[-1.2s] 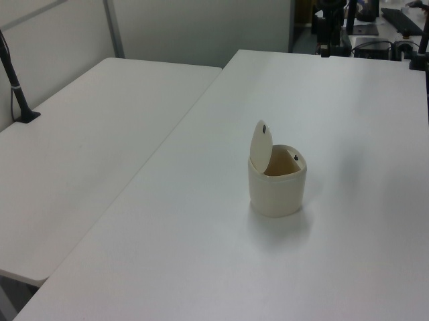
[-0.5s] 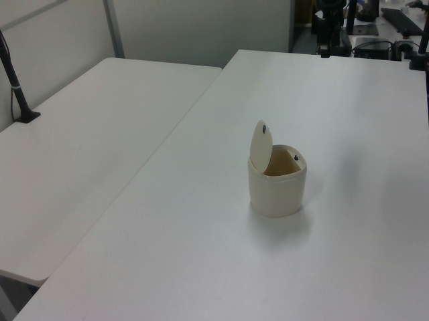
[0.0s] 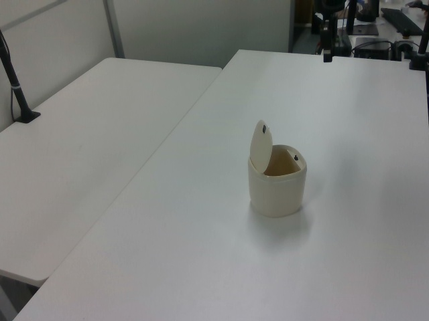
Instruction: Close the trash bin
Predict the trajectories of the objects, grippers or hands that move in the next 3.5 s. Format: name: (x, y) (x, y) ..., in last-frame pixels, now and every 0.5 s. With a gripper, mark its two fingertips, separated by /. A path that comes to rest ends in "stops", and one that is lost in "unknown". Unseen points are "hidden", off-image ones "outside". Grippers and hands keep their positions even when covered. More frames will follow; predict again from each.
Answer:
cream trash bin lid: (261, 147) (261, 147) (261, 147) (261, 147) (267, 150) (277, 158) (278, 162) (278, 162)
gripper: (330, 58)/(328, 63) (293, 76)/(293, 76) (257, 102)/(257, 102) (253, 119)/(253, 119) (267, 130)/(267, 130) (285, 149)/(285, 149) (287, 158)/(287, 158) (287, 158)/(287, 158)

